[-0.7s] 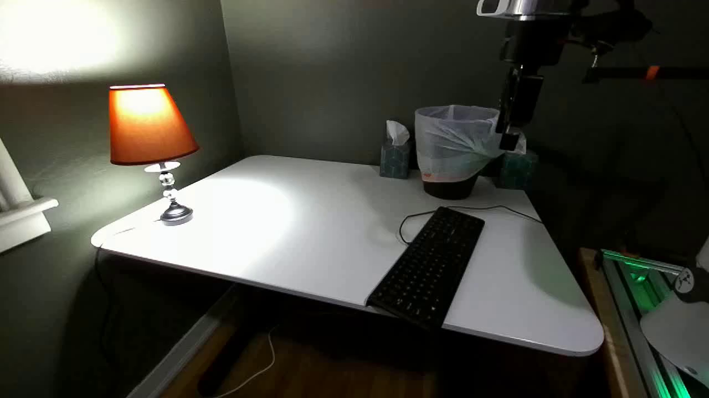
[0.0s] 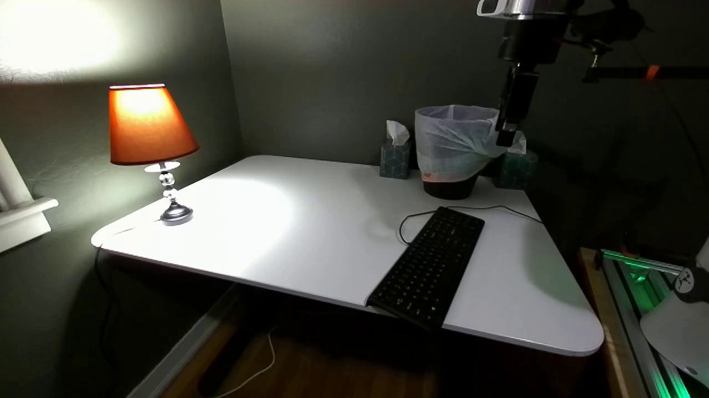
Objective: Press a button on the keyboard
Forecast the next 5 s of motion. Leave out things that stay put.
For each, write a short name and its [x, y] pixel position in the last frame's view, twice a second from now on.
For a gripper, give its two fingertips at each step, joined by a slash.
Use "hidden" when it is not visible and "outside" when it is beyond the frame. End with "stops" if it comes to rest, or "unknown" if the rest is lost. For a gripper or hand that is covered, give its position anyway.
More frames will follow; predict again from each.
gripper: [500, 132]/[503, 146] [499, 129]/[484, 132] [489, 148]/[464, 144] [478, 164]/[449, 157] [469, 177]/[453, 173] [465, 185]/[465, 185] [465, 193]/[465, 193] [458, 199]/[458, 199] [451, 206]/[451, 206] [449, 212]/[449, 211] [446, 214]/[446, 214]

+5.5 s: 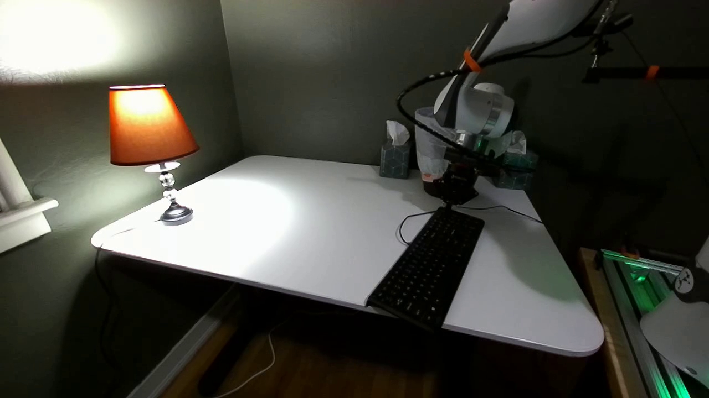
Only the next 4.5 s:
gripper: [446, 216]/[446, 216] [446, 217]/[445, 217] [445, 217]/[445, 217] [445, 216]/[444, 216] [442, 214]/[442, 214] [441, 208]/[434, 206] [455, 203]/[430, 199] [468, 194]/[436, 193] [473, 180]/[441, 181] [471, 175]/[438, 177]

